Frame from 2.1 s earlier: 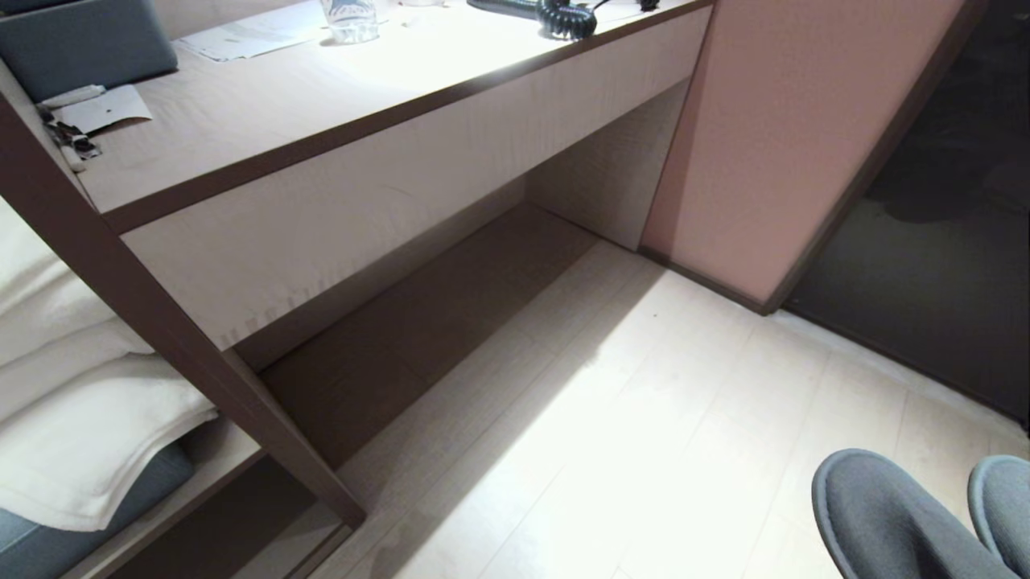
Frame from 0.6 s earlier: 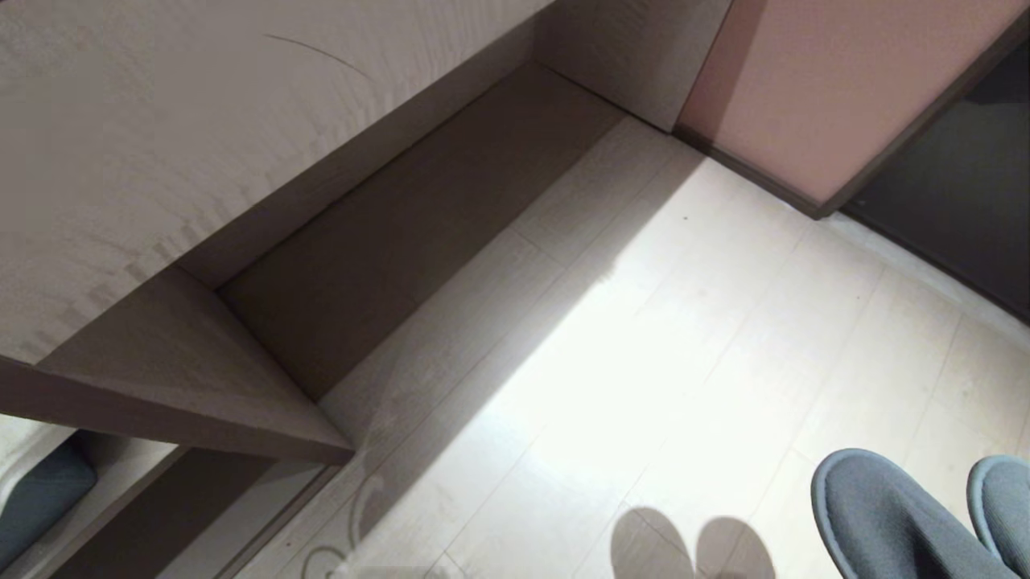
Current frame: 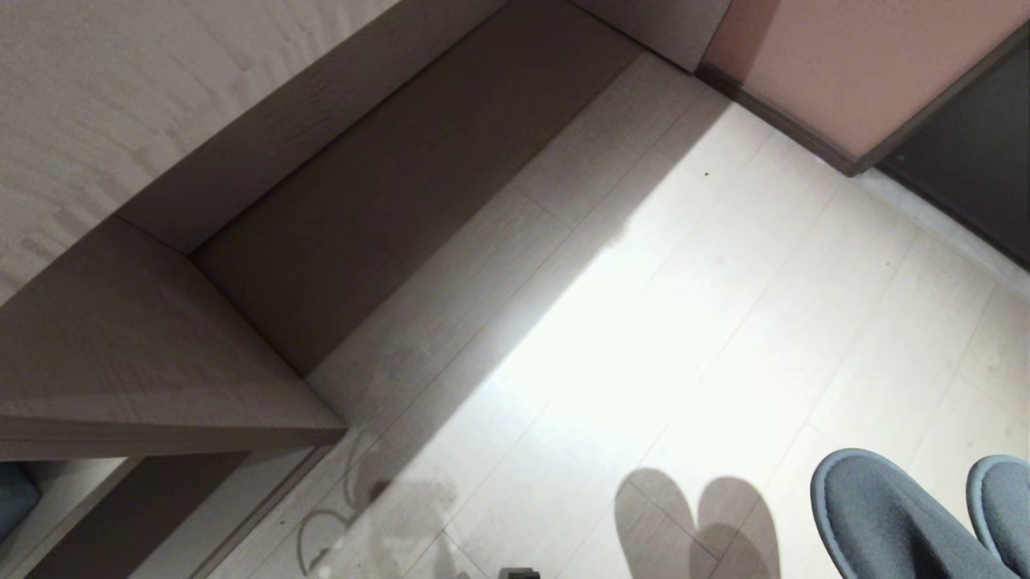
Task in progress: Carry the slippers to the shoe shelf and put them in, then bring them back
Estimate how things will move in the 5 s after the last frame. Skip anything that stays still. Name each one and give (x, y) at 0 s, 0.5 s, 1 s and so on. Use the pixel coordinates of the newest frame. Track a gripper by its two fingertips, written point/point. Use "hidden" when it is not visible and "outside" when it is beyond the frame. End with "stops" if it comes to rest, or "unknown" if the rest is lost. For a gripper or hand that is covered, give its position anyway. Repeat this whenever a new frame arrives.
gray slipper: (904, 534) (904, 534) (904, 534) (902, 528) (860, 437) (819, 345) (775, 274) (723, 259) (670, 243) (636, 233) (636, 233)
gray slipper: (1007, 519) (1006, 518) (1006, 518) (1003, 511) (959, 410) (914, 309) (866, 237) (808, 243) (749, 250) (709, 255) (707, 259)
robot's right gripper: outside outside outside outside outside (917, 386)/(919, 385) (797, 222)/(800, 222) (721, 202)/(723, 203) (676, 226)/(697, 228) (653, 249)/(703, 251) (638, 278)/(698, 278)

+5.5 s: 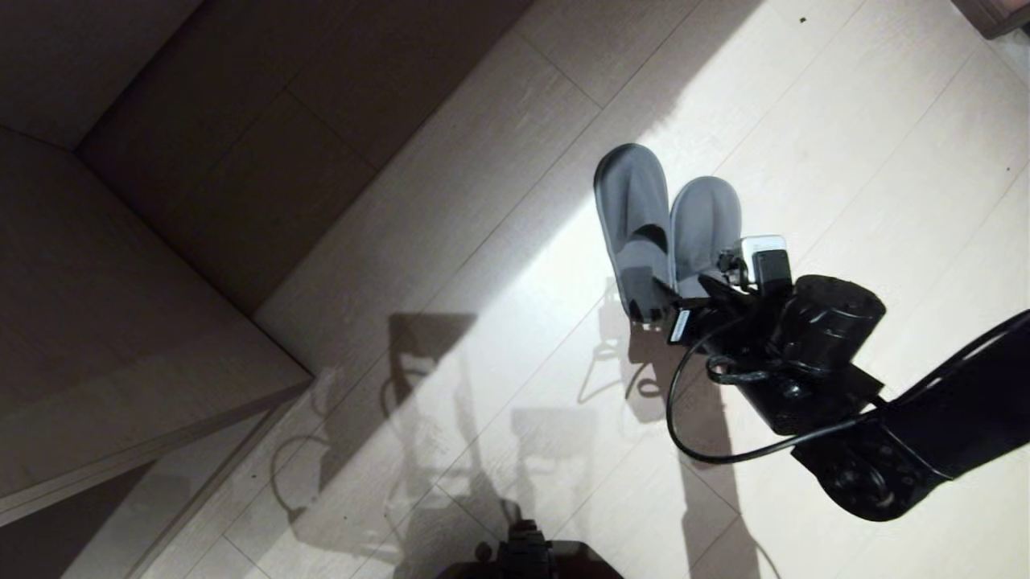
gray slipper: (636, 233) (636, 233) (636, 233) (636, 233) (636, 233) (629, 248) (619, 269) (609, 294) (601, 320) (595, 344) (591, 369)
gray slipper: (705, 264) (705, 264) (705, 264) (705, 264) (705, 264) (695, 278) (681, 297) (667, 320) (656, 344) (648, 367) (641, 390)
robot's right gripper: (657, 278)/(704, 275) (811, 264)/(813, 264) outside outside outside outside stops

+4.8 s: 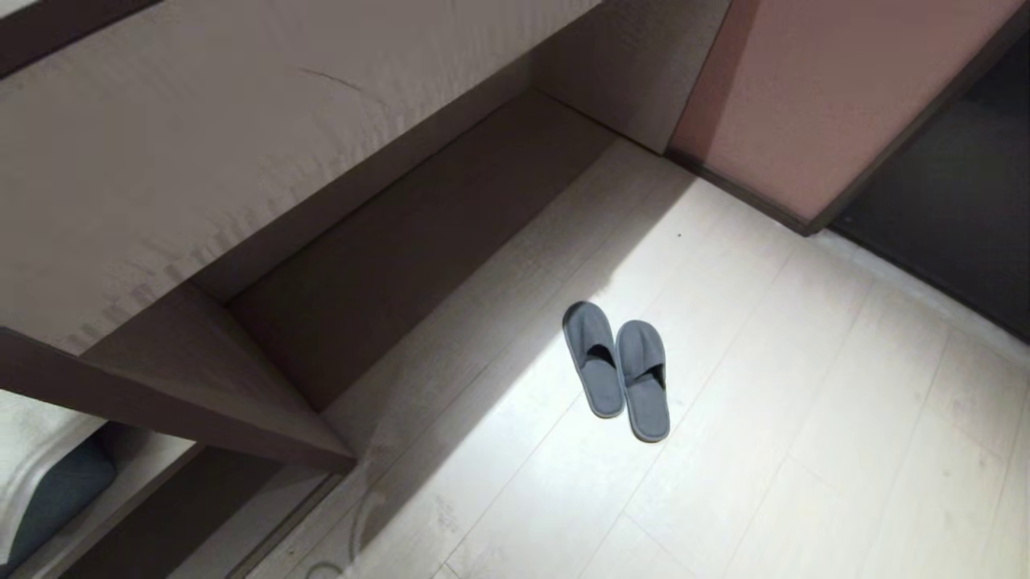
gray slipper: (592, 359) (589, 384) (587, 408) (584, 433) (583, 458) (583, 481) (583, 490) (583, 491) (630, 504) (725, 541) hidden
gray slipper: (644, 381) (638, 404) (633, 428) (629, 452) (628, 478) (626, 499) (626, 508) (626, 508) (677, 528) (778, 559) hidden

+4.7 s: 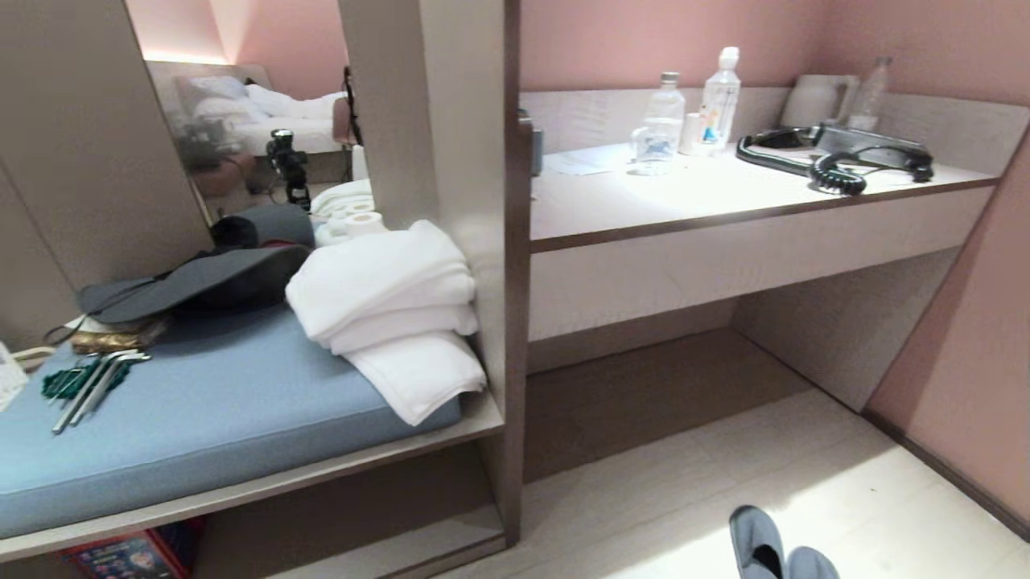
gray slipper: (760, 555) hidden hidden hidden (924, 576) (942, 573) (960, 571) (964, 564) (939, 549) (911, 525) (881, 493)
gray slipper: (814, 569) hidden hidden hidden hidden hidden hidden hidden hidden (964, 554) (929, 529)

